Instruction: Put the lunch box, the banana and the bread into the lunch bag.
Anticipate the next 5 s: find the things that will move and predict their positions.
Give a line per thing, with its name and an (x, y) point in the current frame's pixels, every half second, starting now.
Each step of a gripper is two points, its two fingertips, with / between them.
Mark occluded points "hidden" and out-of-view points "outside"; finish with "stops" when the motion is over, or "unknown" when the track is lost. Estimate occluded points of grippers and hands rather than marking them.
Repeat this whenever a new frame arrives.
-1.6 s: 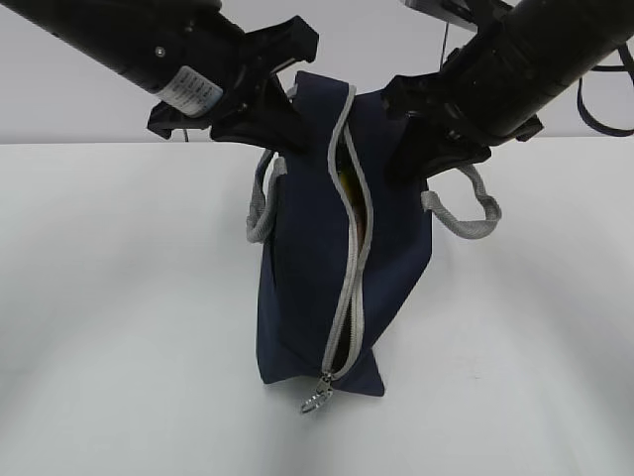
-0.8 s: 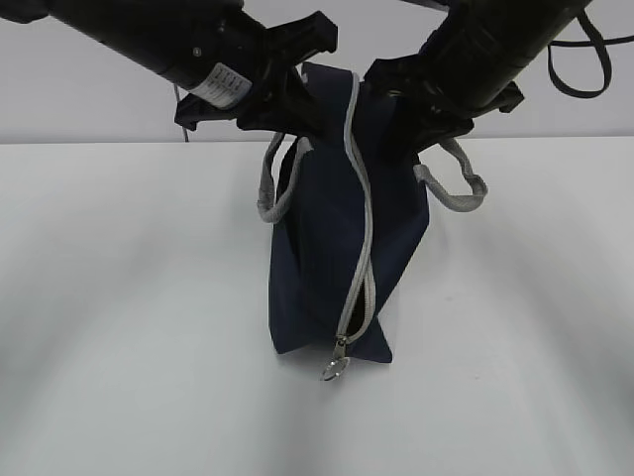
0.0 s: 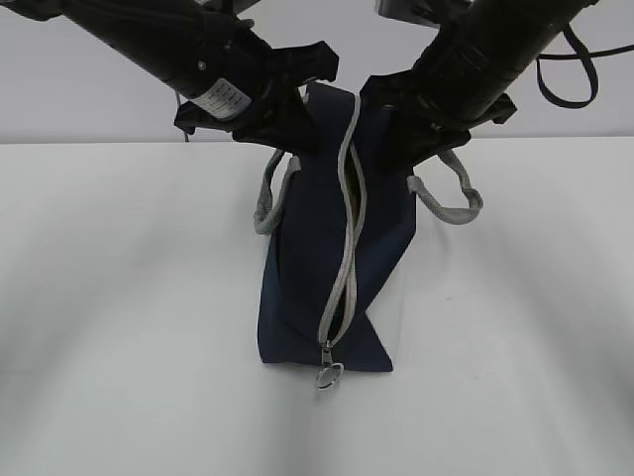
robot's left gripper: (319, 146)/(322, 145) (282, 139)/(324, 130) (252, 135)/(295, 134) (241, 191)/(282, 199) (213, 200)/(251, 213) stops
robot's right gripper: (381, 166)/(389, 166) (374, 164)/(406, 163) (398, 176)/(432, 174) (425, 302)/(454, 287) (416, 464)/(423, 412) (387, 456)/(400, 418) (359, 436)/(368, 393) (342, 435)/(355, 387) (330, 435)/(344, 387) (323, 431)/(335, 381) (316, 428)/(327, 378)

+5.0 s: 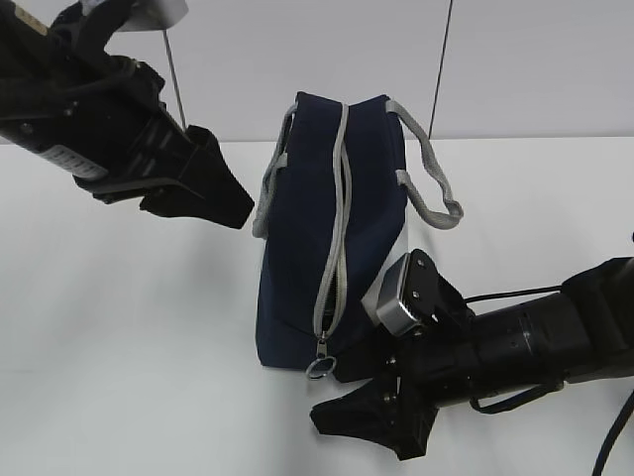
robot's right gripper: (316, 428)/(328, 378) (319, 432)/(326, 393) (317, 430)/(323, 397) (312, 421)/(318, 389) (312, 413)/(317, 393) (316, 406)/(317, 403) (325, 423)/(325, 423) (348, 396)/(348, 396) (359, 408)/(359, 408) (345, 379)/(345, 379) (333, 358)/(333, 358)

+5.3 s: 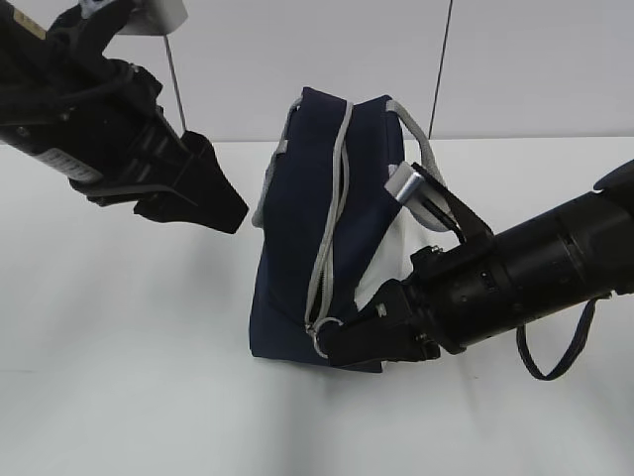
robot's left gripper: (204, 204)/(240, 220) (204, 204)/(240, 220) (203, 206)/(239, 222) (202, 207)/(239, 223) (199, 210)/(235, 227) (195, 211)/(230, 228) stops
robot's right gripper: (331, 360)/(331, 360) (329, 364)/(329, 364) (320, 366)/(336, 363) (352, 417)/(362, 394) (329, 413)/(338, 375) (324, 421)/(333, 383) (312, 390)/(321, 354) (308, 413)/(317, 376) (309, 403)/(318, 367) (301, 401)/(309, 365) (297, 402)/(304, 368)

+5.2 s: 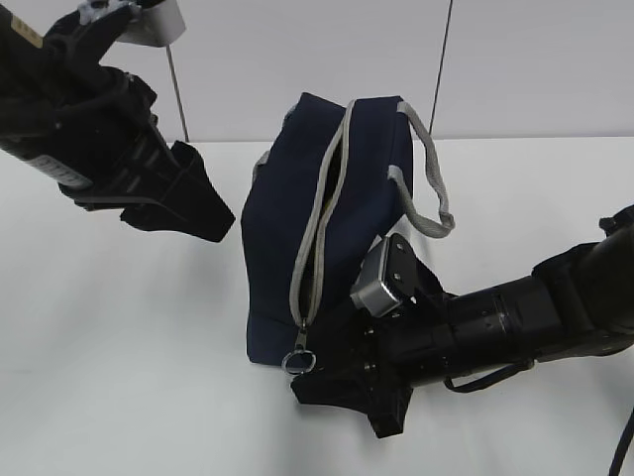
robot's right gripper: (295, 399)/(301, 370) (303, 402)/(309, 379) (301, 397)/(307, 373) (311, 409)/(319, 387) (312, 410)/(319, 386) (309, 411)/(316, 387) (307, 393)/(316, 370) (309, 390)/(318, 367) (314, 414)/(322, 391) (307, 408)/(316, 385) (306, 387)/(315, 364)

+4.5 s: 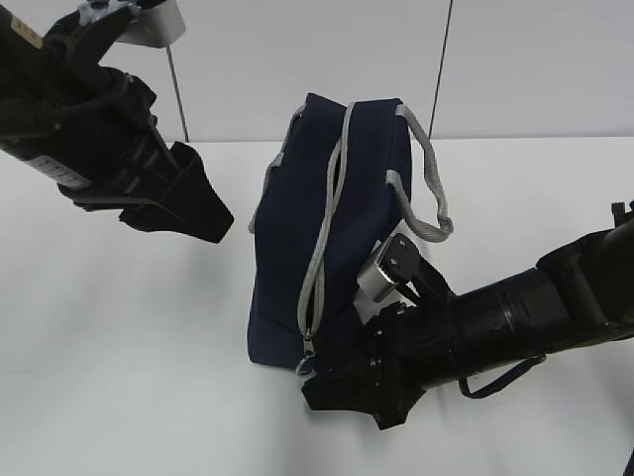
robot's right gripper: (307, 407)/(315, 384) (306, 385)/(315, 363) (304, 384)/(319, 354) (305, 384)/(321, 355) (309, 382)/(326, 356) (294, 367)/(311, 342) (304, 367)/(319, 343) (314, 371)/(323, 353) (320, 366)/(321, 362) (316, 373)/(317, 372) (313, 373)/(316, 364)

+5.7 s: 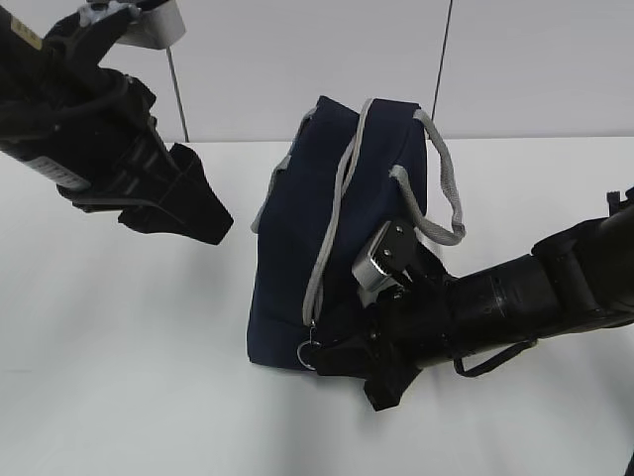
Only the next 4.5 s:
navy lunch bag: (339, 232) (340, 234) (345, 232) (346, 224) (347, 218) (349, 213) (354, 207) (352, 209) (350, 212) (349, 214)
robot's left gripper: (192, 213)/(225, 231) (192, 213)/(225, 231) (192, 213)/(226, 231) (203, 199)/(236, 218) (252, 176)/(282, 196) (274, 235)/(302, 256) (277, 197)/(307, 215) (258, 159)/(291, 175) (265, 181)/(295, 197) (258, 156)/(278, 164)
robot's right gripper: (314, 366)/(314, 366) (326, 360)/(326, 360) (340, 321)/(340, 321) (349, 281)/(349, 281) (358, 230)/(358, 230) (364, 158)/(364, 158) (379, 103)/(379, 103) (359, 104)/(359, 104) (355, 115)/(355, 115) (350, 127)/(350, 127)

